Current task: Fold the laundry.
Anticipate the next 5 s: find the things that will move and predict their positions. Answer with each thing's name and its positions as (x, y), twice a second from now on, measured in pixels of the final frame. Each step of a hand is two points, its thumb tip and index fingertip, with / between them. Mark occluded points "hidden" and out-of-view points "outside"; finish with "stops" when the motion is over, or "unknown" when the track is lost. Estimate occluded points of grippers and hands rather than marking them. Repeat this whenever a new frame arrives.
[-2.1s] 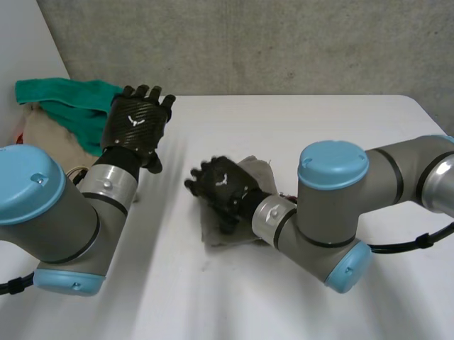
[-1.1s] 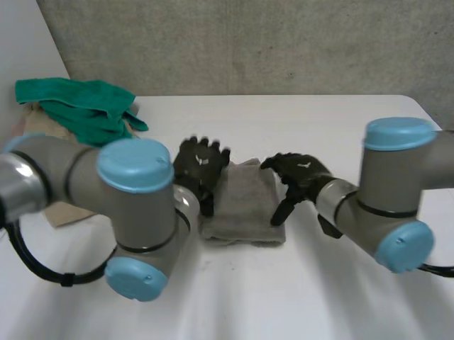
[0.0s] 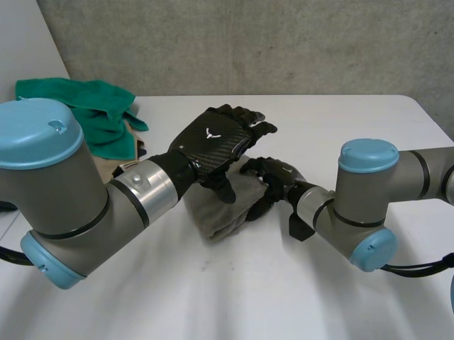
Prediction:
gray towel: (228, 198) (334, 151) (402, 144) (428, 147) stops
green towel: (87, 113) (87, 113) (87, 113) (87, 113) (87, 113) (87, 113) (90, 109) (95, 105) (100, 100) (239, 206) (273, 232)
left robot hand: (231, 200)/(275, 129) (231, 193)/(275, 121) (231, 192)/(274, 121) (231, 193)/(275, 123) (148, 115)/(168, 35) (58, 161)/(78, 113) (74, 124)/(90, 71) (89, 102)/(100, 54) (103, 83)/(109, 43) (237, 200)/(270, 137) (213, 237)/(244, 173)
right robot hand: (249, 217)/(241, 171) (356, 157)/(353, 134) outside outside outside (323, 193)/(295, 131) (322, 211)/(294, 152) (324, 213)/(298, 155) (327, 211)/(302, 153) (357, 198)/(340, 138) (344, 236)/(319, 182)

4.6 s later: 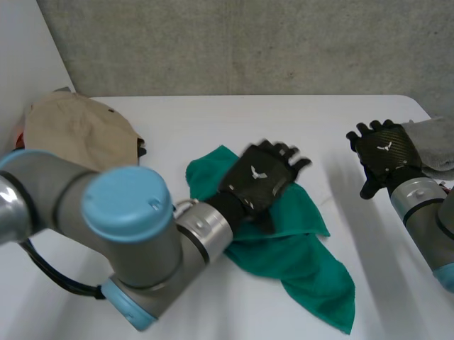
green towel: (273, 232) (273, 232) (273, 232) (265, 220) (251, 204) (236, 189) (250, 211) (250, 211) (250, 211) (242, 205) (207, 189)
left robot hand: (270, 230)/(309, 161) (199, 239)/(228, 176) (245, 233)/(274, 196) (227, 207)/(251, 174) (183, 186)/(197, 151) (139, 164)/(143, 128) (152, 221)/(165, 156) (161, 217)/(200, 178) (159, 218)/(193, 195) (116, 169)/(143, 139) (62, 104)/(82, 65)
right robot hand: (364, 195)/(349, 135) (339, 246)/(311, 193) (337, 280)/(318, 238) (339, 249)/(323, 220) (355, 214)/(335, 184) (371, 179)/(347, 149) (372, 237)/(335, 186) (367, 253)/(334, 199) (371, 253)/(340, 201) (337, 226)/(302, 180) (284, 178)/(253, 147)

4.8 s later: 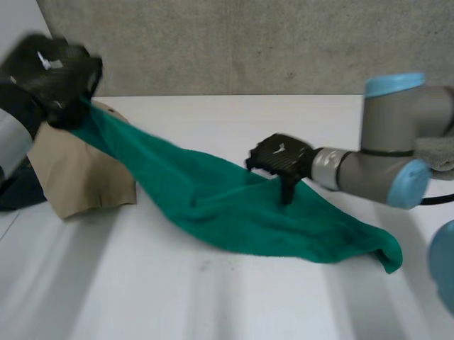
green towel: (231, 196) (172, 178) (173, 175) (187, 151) (219, 100) (252, 48) (226, 126) (214, 126) (180, 122) (195, 127) (280, 169)
left robot hand: (75, 122)/(94, 85) (43, 76)/(65, 34) (47, 71)/(69, 28) (50, 67)/(71, 25) outside outside (116, 128)/(127, 98) (106, 100)/(121, 68) (80, 38)/(102, 14) (39, 35)/(64, 11) (119, 159)/(133, 138)
right robot hand: (286, 202)/(248, 166) (282, 142)/(260, 118) (261, 188)/(233, 158) (248, 216)/(218, 182) outside outside (356, 189)/(332, 147) (323, 199)/(314, 143) (290, 161)/(292, 117) (419, 86)/(413, 62) (420, 159)/(401, 138)

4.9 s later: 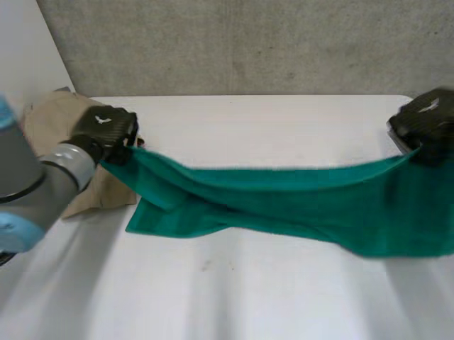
green towel: (291, 202) (238, 39) (262, 139) (274, 186) (268, 157) (261, 127) (265, 131) (275, 158) (284, 185) (285, 188) (302, 190)
left robot hand: (119, 159)/(133, 138) outside outside (122, 226)/(143, 195) (127, 190)/(145, 159) (131, 154)/(147, 124) (143, 142)/(159, 109) (159, 146)/(178, 108) (176, 151)/(197, 107) (175, 181)/(196, 122) (170, 183)/(194, 124)
right robot hand: (420, 159)/(401, 138) outside outside (422, 222)/(393, 192) (407, 185)/(385, 156) (393, 148)/(377, 119) (388, 137)/(375, 108) (389, 142)/(378, 112) (391, 148)/(381, 117) (417, 215)/(397, 162) (447, 210)/(430, 181)

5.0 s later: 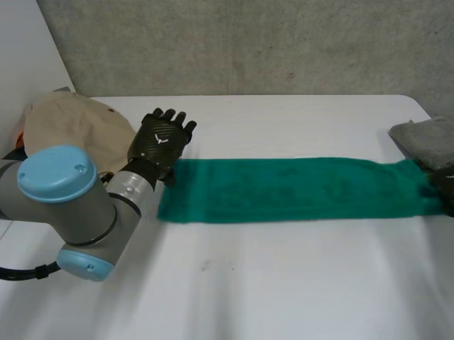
green towel: (302, 190) (270, 193) (258, 197) (258, 201) (251, 203) (246, 203) (245, 204) (240, 201) (284, 165) (360, 108) (422, 69)
left robot hand: (170, 183)/(194, 124) (155, 177)/(175, 112) (187, 178)/(211, 112) (193, 176)/(218, 108) (187, 168)/(207, 98) (223, 211)/(234, 153) (215, 191)/(236, 125) (231, 185)/(277, 113) (235, 179)/(290, 103) (231, 173)/(285, 96) (228, 168)/(283, 90)
right robot hand: (447, 210)/(430, 181) (282, 221)/(257, 195) (274, 223)/(249, 180) (301, 195)/(281, 155) (278, 178)/(259, 126) (288, 200)/(270, 148) (275, 206)/(250, 151) (262, 224)/(244, 180) (304, 192)/(292, 154) (383, 127)/(375, 93) (447, 75)/(443, 44)

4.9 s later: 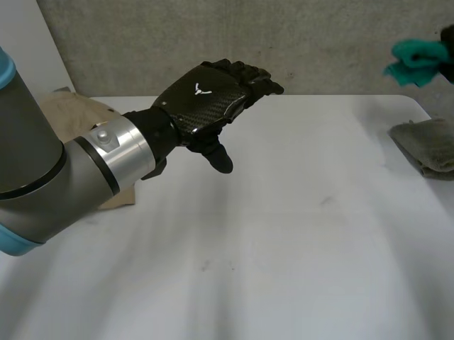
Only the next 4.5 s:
green towel: (421, 62) (426, 96) (430, 129) (431, 136) stops
tan shorts: (83, 154) (83, 154) (83, 154) (83, 154) (90, 142) (165, 172) (255, 212) (255, 212) (255, 198) (238, 180)
left robot hand: (227, 169)/(282, 91) (230, 168)/(286, 87) (232, 167)/(291, 84) (105, 128)/(133, 60) (97, 120)/(113, 81) (144, 183)/(164, 135) (192, 261)/(219, 194) (216, 288)/(233, 244) (209, 251)/(223, 223) (183, 191)/(196, 162)
right robot hand: (447, 75)/(443, 44) outside outside (403, 105)/(396, 26) (358, 179)/(338, 114) (349, 200)/(317, 141) (351, 203)/(308, 147) (352, 208)/(317, 176) (342, 208)/(311, 175) (324, 192)/(304, 173)

